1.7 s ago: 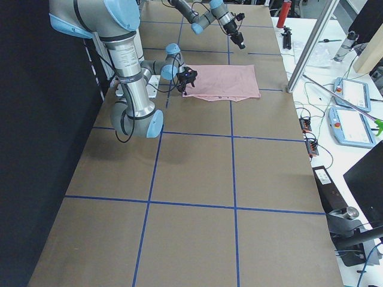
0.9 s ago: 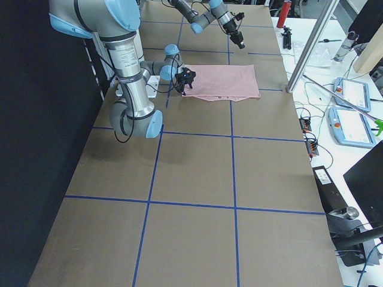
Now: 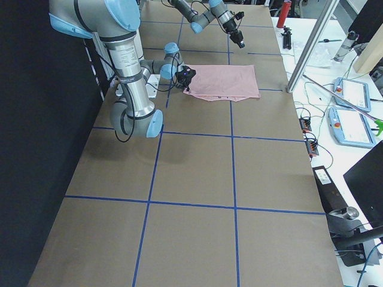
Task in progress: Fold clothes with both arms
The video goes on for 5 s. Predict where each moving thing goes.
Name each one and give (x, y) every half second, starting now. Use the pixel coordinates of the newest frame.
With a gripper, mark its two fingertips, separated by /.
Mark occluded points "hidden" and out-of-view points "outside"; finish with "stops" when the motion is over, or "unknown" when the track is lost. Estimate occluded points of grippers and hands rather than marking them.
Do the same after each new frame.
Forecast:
pink shirt: (222, 83) (221, 83) (220, 83) (220, 83) (219, 83) (219, 83) (218, 83) (217, 82) (212, 82) (209, 84) (211, 86)
robot's left gripper: (242, 48)/(244, 48) (238, 46)/(240, 45) (223, 50)/(226, 49) (199, 55)/(201, 57) (186, 61)/(189, 64) (182, 65)/(185, 67) (181, 66)/(183, 68) (182, 66)/(182, 66) (178, 57)/(178, 57) (183, 51)/(183, 51) (202, 53)/(202, 53)
robot's right gripper: (189, 90)/(188, 91) (189, 86)/(189, 86) (187, 85)/(187, 86) (185, 86)/(185, 86) (185, 85)/(184, 85) (185, 84)/(184, 84) (185, 84)/(184, 84) (184, 84)/(184, 84) (177, 83)/(177, 83) (181, 73)/(181, 74) (209, 75)/(208, 75)

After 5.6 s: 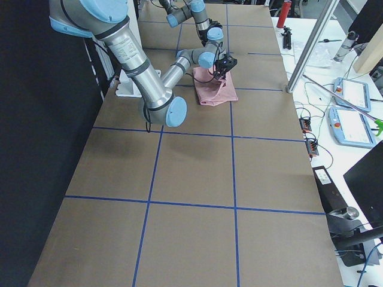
robot's left gripper: (212, 56)/(212, 57) (218, 58)/(218, 58) (231, 60)/(231, 60) (239, 52)/(244, 54) (233, 38)/(234, 42) (231, 5)/(227, 10) outside outside outside outside outside/(201, 1)
robot's right gripper: (224, 78)/(224, 79) (230, 81)/(229, 81) (239, 88)/(238, 89) (256, 95)/(250, 103) (262, 113)/(255, 126) (262, 158)/(263, 175) (235, 168)/(239, 188) (206, 170)/(208, 191) (203, 171)/(204, 191) stops

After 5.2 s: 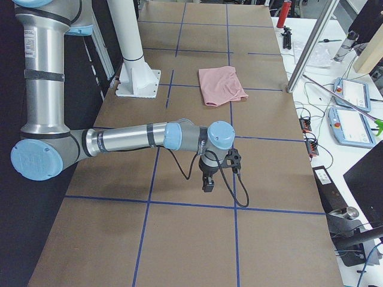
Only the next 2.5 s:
robot's left gripper: outside/(201, 2) outside outside stops
robot's right gripper: (203, 168)/(205, 188) (203, 167)/(206, 187) (203, 166)/(206, 186) (204, 163)/(206, 183) (204, 161)/(206, 181) (205, 159)/(207, 179)

